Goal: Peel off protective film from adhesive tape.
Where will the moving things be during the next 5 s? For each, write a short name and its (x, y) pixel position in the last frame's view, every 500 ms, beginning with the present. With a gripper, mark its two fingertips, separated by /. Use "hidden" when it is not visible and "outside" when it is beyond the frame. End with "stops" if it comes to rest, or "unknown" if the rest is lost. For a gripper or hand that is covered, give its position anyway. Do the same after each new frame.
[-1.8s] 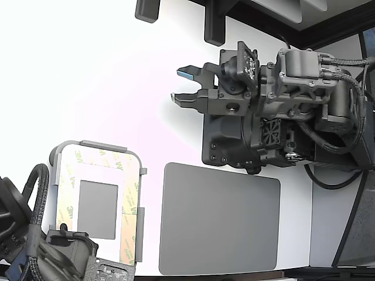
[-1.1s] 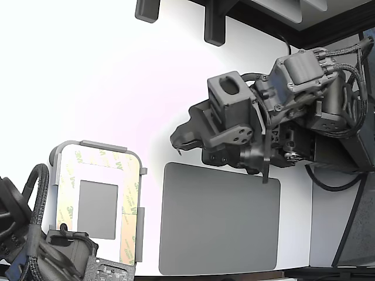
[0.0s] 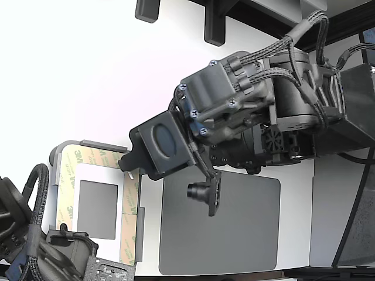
right gripper: (120, 164)/(130, 176) (115, 197)/(128, 206) (110, 219)/(122, 224) (108, 230)/(121, 234) (108, 241)/(120, 243) (107, 248)/(119, 249) (106, 249)/(119, 251) stops

